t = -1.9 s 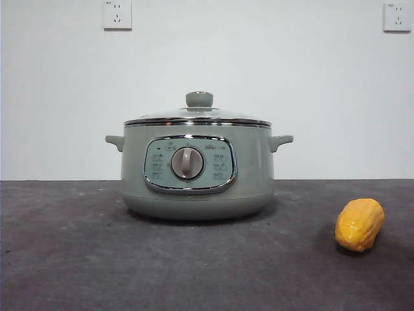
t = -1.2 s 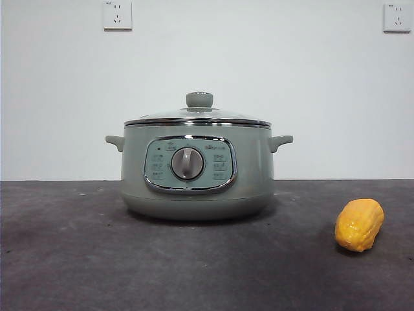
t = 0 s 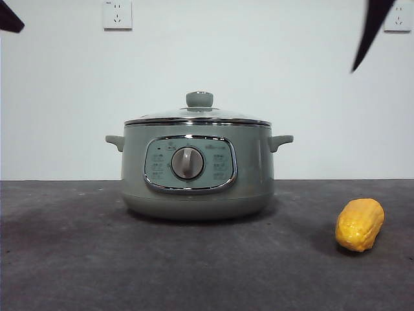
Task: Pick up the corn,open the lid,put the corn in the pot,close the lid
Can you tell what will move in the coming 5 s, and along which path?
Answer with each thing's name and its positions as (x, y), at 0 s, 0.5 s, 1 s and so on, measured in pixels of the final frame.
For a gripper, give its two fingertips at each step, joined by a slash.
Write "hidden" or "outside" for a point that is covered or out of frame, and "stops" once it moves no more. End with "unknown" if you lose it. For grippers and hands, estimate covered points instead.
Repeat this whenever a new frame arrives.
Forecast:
yellow corn cob: (360, 225) (360, 225) (360, 225) (382, 204) (407, 131) (403, 92) (377, 83) (370, 81) (371, 82) (370, 78) (326, 37)
glass pot lid with knob: (198, 113) (198, 113) (198, 113) (198, 113) (198, 113) (198, 113) (198, 113) (198, 113) (198, 113) (198, 107) (188, 53)
left gripper: (19, 32)/(25, 25) (16, 45)/(22, 38) (14, 51)/(21, 44) (38, 51)/(44, 44) (99, 48)/(121, 33) (160, 71)/(198, 58) (176, 95)/(217, 86) (177, 106)/(219, 95) (186, 106)/(217, 103) (188, 99)/(216, 98) (176, 40)/(203, 36)
right gripper: (352, 73)/(413, 91) (330, 176)/(407, 193) (332, 224)/(396, 238) (354, 212)/(398, 213) (392, 144)/(410, 138) (385, 106)/(413, 99) (342, 94)/(385, 87) (330, 92)/(374, 85) (331, 92)/(376, 85) (331, 89)/(375, 81) (294, 45)/(334, 39)

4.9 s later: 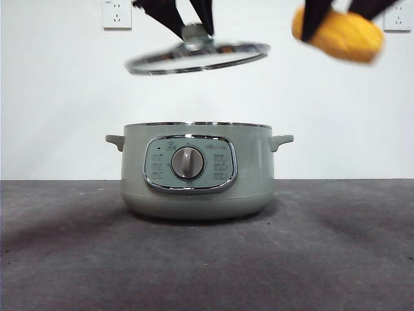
yellow corn cob: (338, 34) (240, 59) hidden hidden hidden hidden hidden hidden hidden hidden hidden
glass pot lid with knob: (197, 54) (122, 51) (70, 51) (62, 51) (80, 51) (97, 50) (144, 44) (178, 54) (188, 75) (188, 90) (191, 104)
left gripper: (185, 41)/(212, 36) (113, 38)/(139, 36) (63, 38)/(88, 37) (53, 38)/(80, 37) (72, 37)/(98, 36) (89, 36)/(115, 34) (132, 29)/(160, 26) (166, 37)/(195, 36) (178, 58)/(208, 60) (178, 73)/(208, 75) (182, 91)/(211, 93)
right gripper: (305, 42)/(346, 36) (216, 64)/(249, 59) (193, 120)/(221, 120) (193, 153)/(221, 156) (167, 159)/(217, 163) (185, 99)/(236, 103) (296, 53)/(346, 39) (364, 25)/(413, 0) outside outside outside

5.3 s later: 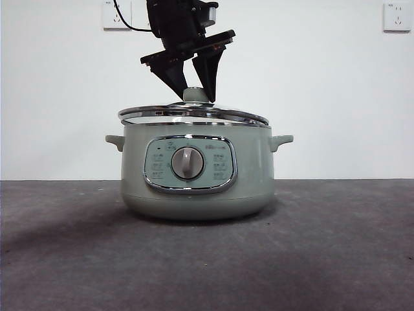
glass pot lid with knob: (194, 111) (200, 112) (200, 112) (204, 114) (204, 114) (201, 113) stops
left gripper: (185, 101)/(213, 102) (190, 104)/(218, 104) (190, 104)/(218, 106) (195, 104)/(222, 108) (195, 106)/(223, 108) outside outside outside outside outside outside

